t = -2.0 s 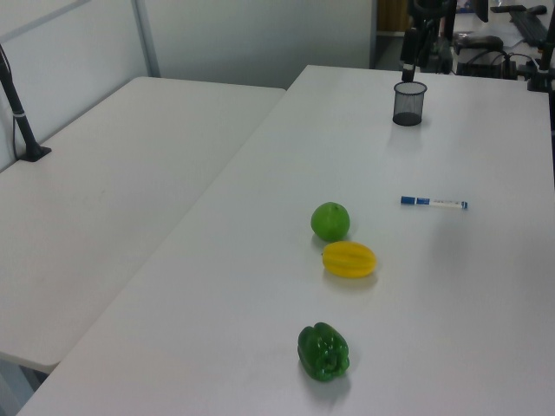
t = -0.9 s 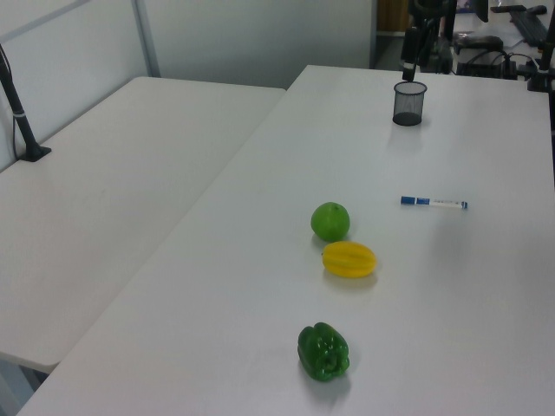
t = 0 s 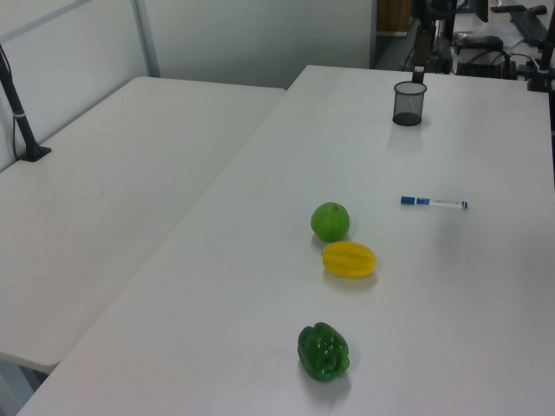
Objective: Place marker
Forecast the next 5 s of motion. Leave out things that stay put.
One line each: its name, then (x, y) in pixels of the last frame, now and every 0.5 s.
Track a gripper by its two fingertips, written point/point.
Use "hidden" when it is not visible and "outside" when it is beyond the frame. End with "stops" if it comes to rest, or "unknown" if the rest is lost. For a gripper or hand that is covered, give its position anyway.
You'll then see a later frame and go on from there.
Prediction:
blue and white marker: (434, 203) (434, 203) (434, 203) (434, 203) (434, 203) (434, 203) (434, 203) (434, 204) (431, 184) (428, 131) (424, 73)
gripper: (421, 68)/(417, 83) (429, 76)/(429, 91) (429, 106)/(429, 121) (430, 139)/(431, 157) (427, 166)/(427, 185) (423, 183)/(423, 203) (422, 199)/(422, 211) (421, 203)/(421, 207) (419, 187)/(419, 191) (415, 132)/(414, 135) (411, 73)/(410, 75)

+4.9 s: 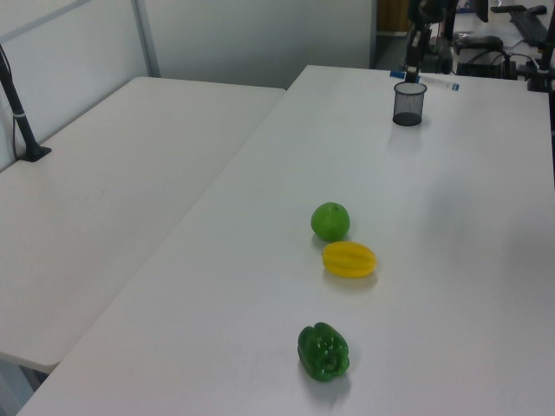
blue and white marker: (424, 81) (421, 48) (413, 33) (407, 36) (405, 51) (405, 68) (401, 80) (406, 90) (410, 94) stops
gripper: (411, 81)/(410, 84) (414, 37)/(412, 39) (407, 17)/(404, 19) (400, 27)/(396, 29) (402, 42)/(398, 44) (403, 57)/(399, 59) (400, 64)/(395, 66) (407, 61)/(387, 71) (411, 49)/(388, 59) (430, 34)/(408, 40) (441, 23)/(418, 25)

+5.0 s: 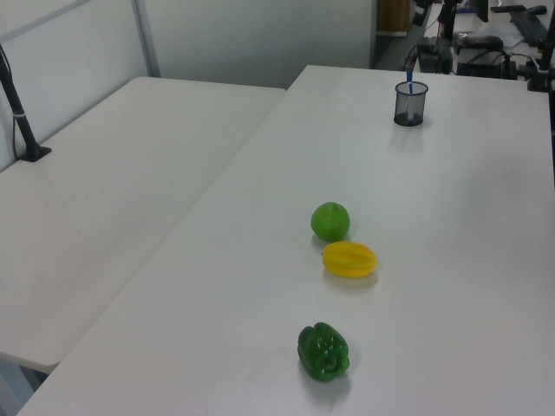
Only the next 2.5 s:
gripper: (441, 23)/(417, 25) (423, 46)/(402, 53) (420, 60)/(409, 72) (420, 61)/(416, 75) (424, 54)/(419, 68) (433, 50)/(429, 65)

